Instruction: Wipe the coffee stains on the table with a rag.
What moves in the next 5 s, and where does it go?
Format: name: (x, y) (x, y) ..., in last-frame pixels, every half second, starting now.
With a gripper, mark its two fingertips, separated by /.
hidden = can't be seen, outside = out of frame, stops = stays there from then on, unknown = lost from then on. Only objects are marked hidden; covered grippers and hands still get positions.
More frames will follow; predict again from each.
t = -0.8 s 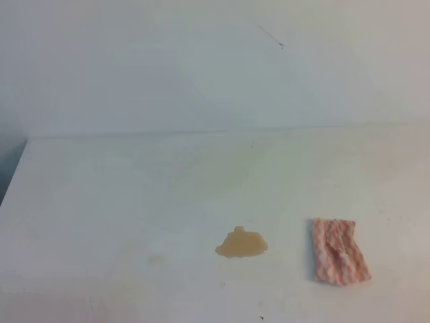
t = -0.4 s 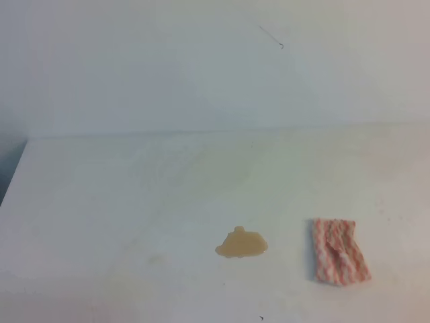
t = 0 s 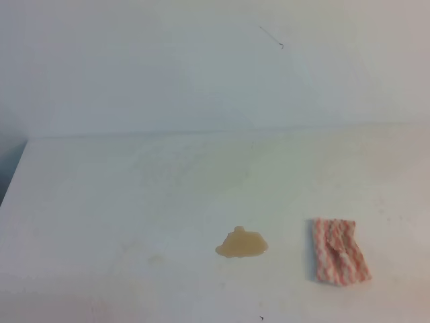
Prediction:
pink and white striped rag: (339, 252) (339, 252) (339, 252) (339, 252) (339, 252) (339, 252) (339, 252) (339, 252) (335, 257) (292, 249) (257, 250)
black robot gripper: outside outside outside outside outside outside outside (322, 249)/(348, 242) (321, 255)/(333, 251) (282, 243)/(291, 241) (248, 244)/(256, 242)

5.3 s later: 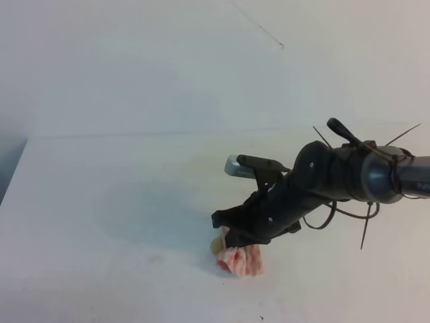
pink and white striped rag: (239, 252) (221, 237) (201, 239) (228, 232) (286, 208) (344, 185) (367, 188) (349, 226) stops
black robot gripper: (229, 247)/(237, 246) (214, 229)/(222, 228) (197, 231)/(204, 229) (226, 227)/(234, 225) (285, 206)/(293, 204) (345, 185)/(353, 184) (377, 177)/(389, 178) (385, 159)/(407, 172) (422, 151)/(429, 161) outside outside

